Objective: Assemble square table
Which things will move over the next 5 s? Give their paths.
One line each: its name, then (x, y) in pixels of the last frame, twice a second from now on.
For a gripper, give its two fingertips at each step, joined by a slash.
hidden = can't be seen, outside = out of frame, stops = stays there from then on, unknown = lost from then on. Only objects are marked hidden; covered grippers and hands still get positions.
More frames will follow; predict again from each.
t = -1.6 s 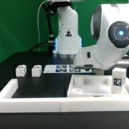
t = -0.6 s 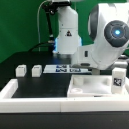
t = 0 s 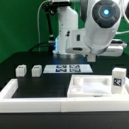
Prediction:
white table leg: (91, 57) (90, 53) (89, 49) (87, 50) (81, 48) (72, 52) (70, 55) (73, 57) (72, 56) (71, 63) (71, 64)
gripper: (88, 56)/(95, 57) (88, 57)/(96, 57) (84, 50)/(93, 50) (84, 52)/(93, 52) (75, 47)/(84, 47) (64, 50)/(73, 51) (63, 52)/(72, 53) (67, 54)/(77, 55) (66, 54)/(76, 54) (66, 61)/(76, 62) (65, 61)/(76, 62)

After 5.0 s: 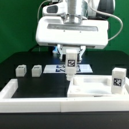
white table leg: (71, 64) (74, 67) (77, 70) (78, 73) (77, 76) (77, 78) stops
gripper: (65, 61)/(76, 62) (68, 65)/(79, 65) (71, 68)/(82, 68) (72, 71)/(83, 71) (71, 72)/(81, 73) (71, 76)/(82, 77) (70, 77)/(84, 78) (65, 77)/(89, 78) (64, 67)/(88, 68) (66, 68)/(90, 68) (68, 70)/(92, 68)

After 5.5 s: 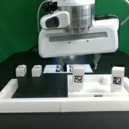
white table leg: (78, 79) (78, 79) (77, 79) (75, 79) (75, 79) (78, 79) (79, 79) stops
gripper: (67, 71)/(91, 69) (61, 72)/(85, 70) (64, 72)/(85, 70) (69, 72)/(80, 71) (70, 71)/(80, 72) (74, 71)/(83, 73) (77, 70)/(84, 74) (71, 70)/(90, 75) (65, 72)/(89, 73) (65, 73)/(89, 71) (66, 74)/(89, 70)

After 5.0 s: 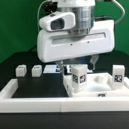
white table leg: (79, 79) (79, 79) (78, 79) (78, 80) (79, 80) (82, 80) stops
white square tabletop: (95, 86) (95, 86) (94, 86) (93, 86) (91, 86) (89, 85) stops
white table leg: (118, 78) (118, 78) (117, 79) (117, 78) (116, 77) (115, 75) stops
gripper: (66, 74)/(89, 70) (67, 75)/(86, 70) (72, 73)/(81, 71) (72, 73)/(83, 72) (73, 73)/(84, 73) (79, 72)/(87, 75) (76, 71)/(92, 76) (71, 72)/(95, 75) (70, 74)/(95, 74) (71, 75)/(94, 72) (72, 76)/(91, 72)

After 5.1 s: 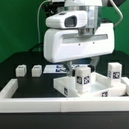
white square tabletop: (89, 85) (89, 86) (90, 86) (91, 86) (94, 86) stops
white table leg: (115, 75) (114, 77) (115, 76) (117, 76) (119, 76) stops
gripper: (72, 76)/(91, 72) (77, 75)/(86, 73) (76, 75)/(87, 74) (76, 74)/(88, 75) (78, 74)/(88, 76) (79, 74)/(87, 76) (74, 73)/(94, 78) (72, 75)/(97, 76) (73, 76)/(97, 76) (75, 77)/(96, 74) (80, 76)/(91, 75)

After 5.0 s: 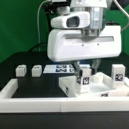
white table leg: (83, 81) (84, 81) (87, 81) (91, 81) (94, 81) (94, 81) (94, 81) (94, 81) (93, 81) (91, 81) (92, 81)
white square tabletop: (93, 86) (93, 86) (91, 85) (89, 85) (87, 85) (87, 85) (87, 85) (87, 85) (87, 85) (86, 85) (87, 85)
white table leg: (118, 77) (118, 76) (116, 75) (113, 73) (110, 71) (110, 71) (110, 71) (110, 71) (110, 71) (111, 72) (112, 72)
gripper: (80, 76)/(91, 75) (81, 76)/(91, 75) (80, 76)/(91, 76) (84, 75)/(94, 77) (88, 75)/(97, 77) (81, 75)/(104, 78) (80, 76)/(105, 77) (82, 77)/(105, 75) (82, 78)/(102, 75) (88, 77)/(98, 76) (88, 77)/(98, 76)

